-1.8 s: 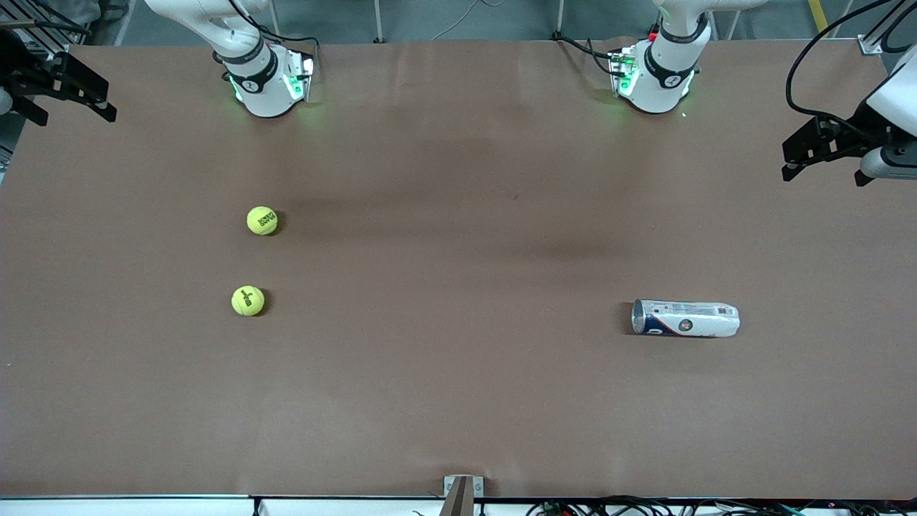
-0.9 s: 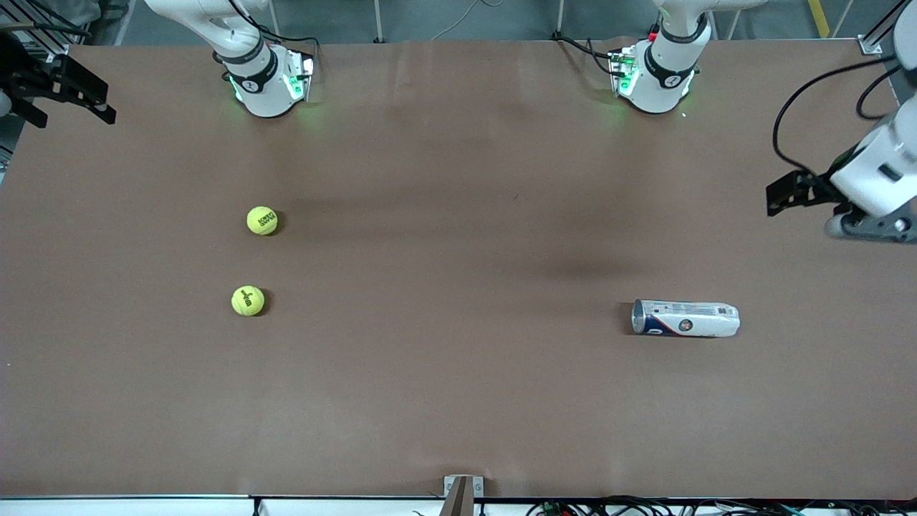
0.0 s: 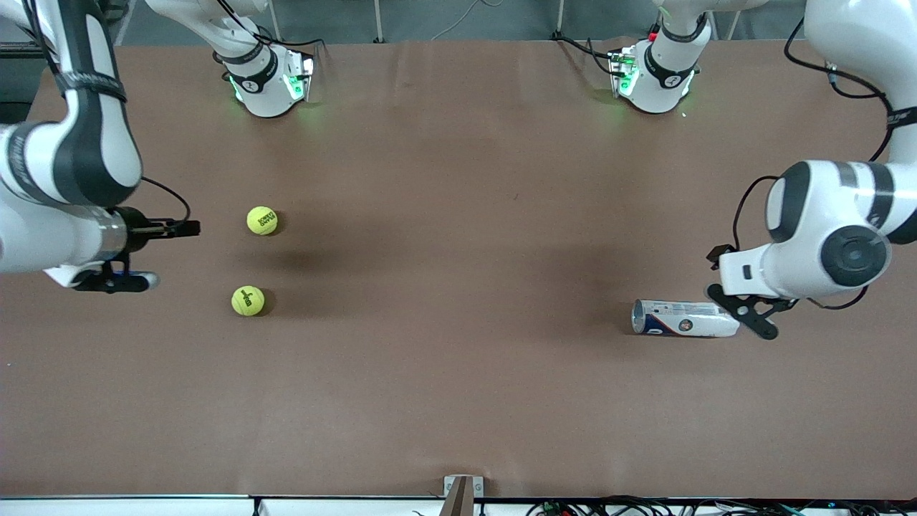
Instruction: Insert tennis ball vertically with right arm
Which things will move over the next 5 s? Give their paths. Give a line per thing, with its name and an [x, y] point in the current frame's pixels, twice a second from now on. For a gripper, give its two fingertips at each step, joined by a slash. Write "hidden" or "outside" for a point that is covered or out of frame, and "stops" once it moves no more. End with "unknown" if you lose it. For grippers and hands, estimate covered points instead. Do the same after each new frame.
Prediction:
yellow tennis ball: [262, 221] [262, 221] [262, 221] [262, 221] [262, 221] [262, 221] [256, 227] [244, 237] [233, 245] [222, 252] [235, 254]
clear tennis ball can with white and blue label: [685, 318] [685, 318] [685, 318] [685, 318] [685, 318] [685, 319] [686, 322] [689, 325] [672, 331] [651, 337] [600, 339]
robot's left gripper: [717, 267]/[756, 296] [692, 280]/[715, 318] [689, 282]/[704, 322] [694, 291]/[705, 330] [690, 297]/[700, 336] [685, 300]/[695, 338] [684, 304]/[694, 339] [688, 312]/[696, 342] [689, 317]/[696, 345] [656, 326]/[664, 355] [596, 331]/[606, 360]
robot's right gripper: [153, 226]/[198, 226] [205, 219]/[244, 221] [233, 214]/[268, 219] [240, 216]/[275, 221] [244, 218]/[277, 222] [248, 212]/[278, 216] [252, 210]/[276, 214] [240, 230]/[264, 233] [211, 242]/[238, 246] [206, 248]/[233, 256] [234, 243]/[259, 257]

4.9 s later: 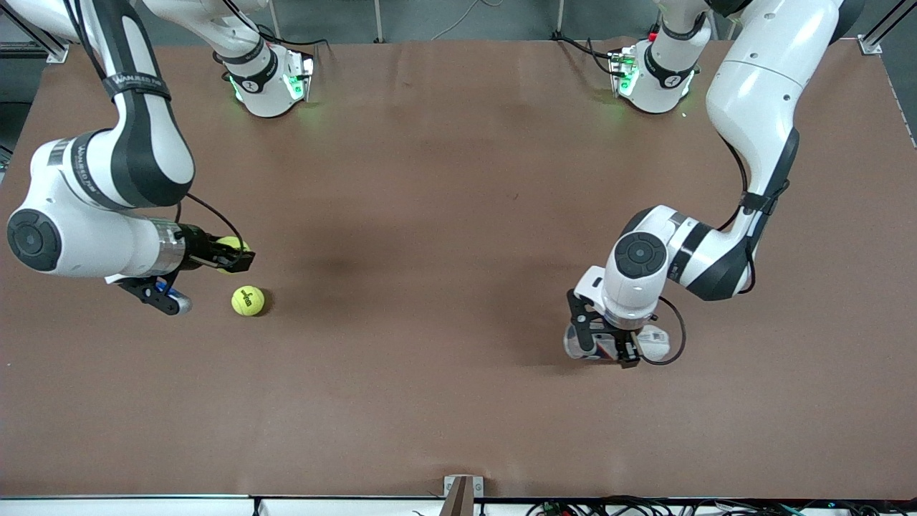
yellow tennis ball: [229, 254] [262, 255] [297, 254] [332, 252] [382, 261] [390, 262] [396, 263] [401, 265] [403, 268] [406, 273] [409, 283]
clear tennis ball can with white and blue label: [616, 341] [520, 328] [455, 309] [409, 288] stops
robot's left gripper: [610, 330]/[620, 360] [525, 326]/[537, 355] [432, 302]/[446, 330] [396, 286]/[414, 311] [387, 278]/[407, 301] [392, 281]/[412, 305] stops
robot's right gripper: [228, 243]/[253, 256] [259, 244]/[281, 262] [293, 241]/[311, 265] [335, 239]/[350, 266] [385, 248]/[397, 275] [390, 249]/[403, 277] [401, 250]/[415, 276] [402, 252]/[416, 278] [404, 257]/[417, 283] [402, 255]/[418, 286] [394, 255]/[416, 292]

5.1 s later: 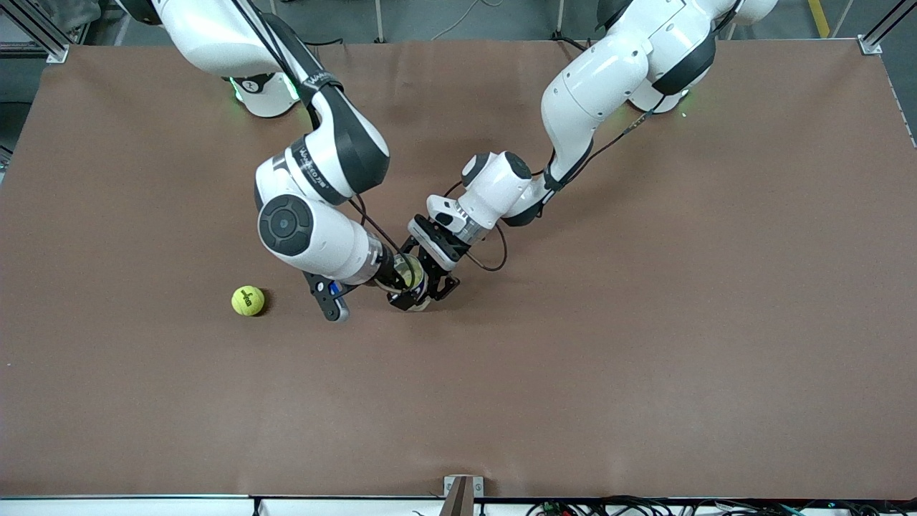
robot's right gripper: [390, 258]/[412, 295] [326, 268]/[354, 303] [245, 285]/[282, 309] [213, 298]/[253, 308] [218, 297]/[256, 300] [224, 296]/[261, 299] [227, 293]/[263, 296] [234, 297]/[261, 299] [235, 299]/[259, 300] [234, 297]/[257, 299] [246, 285]/[269, 292]

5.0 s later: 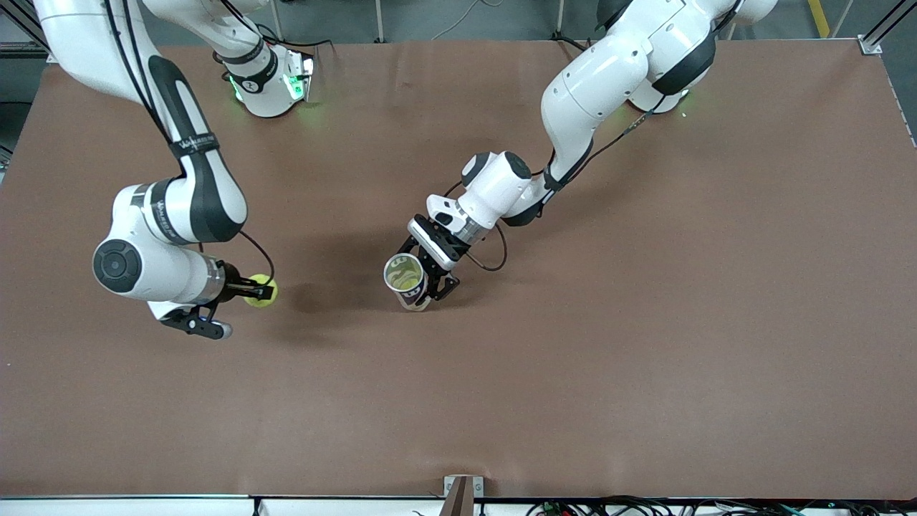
yellow tennis ball: [261, 291] [296, 279] [335, 269] [363, 260] [380, 264] [396, 269] [404, 273] stops
robot's left gripper: [396, 281]/[416, 305] [396, 281]/[416, 305] [396, 281]/[417, 305] [396, 281]/[417, 305] [396, 281]/[417, 305] [396, 281]/[417, 305] [396, 281]/[416, 305] [396, 281]/[417, 305] [397, 279]/[422, 307] [404, 274]/[429, 302] [433, 278]/[457, 309]
robot's right gripper: [244, 286]/[268, 292] [283, 271]/[305, 282] [324, 257]/[344, 274] [353, 246]/[369, 267] [373, 249]/[387, 271] [391, 257]/[405, 279] [391, 258]/[406, 280] [381, 256]/[403, 290] [316, 278]/[348, 302] [221, 278]/[264, 285] [148, 250]/[198, 249]

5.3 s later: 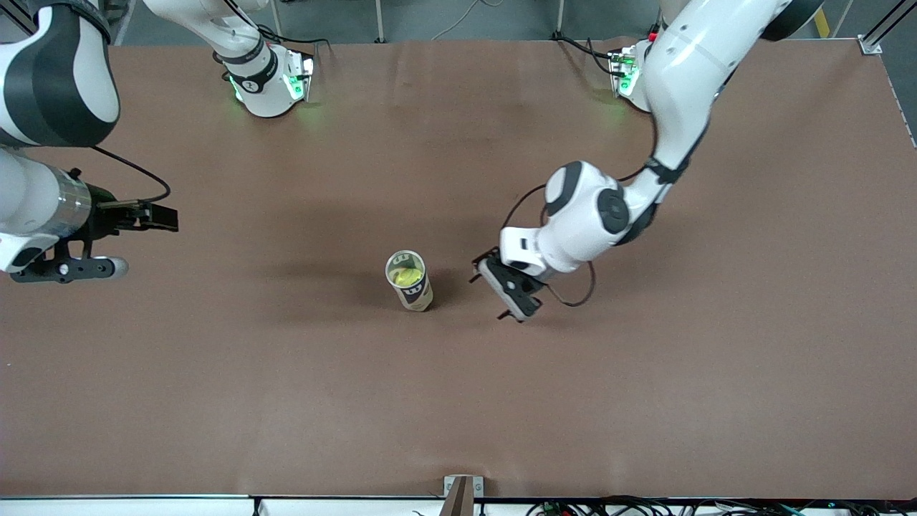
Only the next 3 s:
robot's left gripper: [474, 283]/[500, 316] [571, 283]/[611, 312] [684, 270]/[741, 287] [801, 201]/[866, 209] [793, 144]/[858, 149] [785, 136]/[851, 138] [796, 143]/[864, 144]
robot's right gripper: [120, 230]/[175, 226] [64, 228]/[120, 227] [52, 233]/[109, 232] [52, 224]/[110, 222] [48, 208]/[109, 206] [36, 186]/[97, 185] [26, 172]/[89, 171]

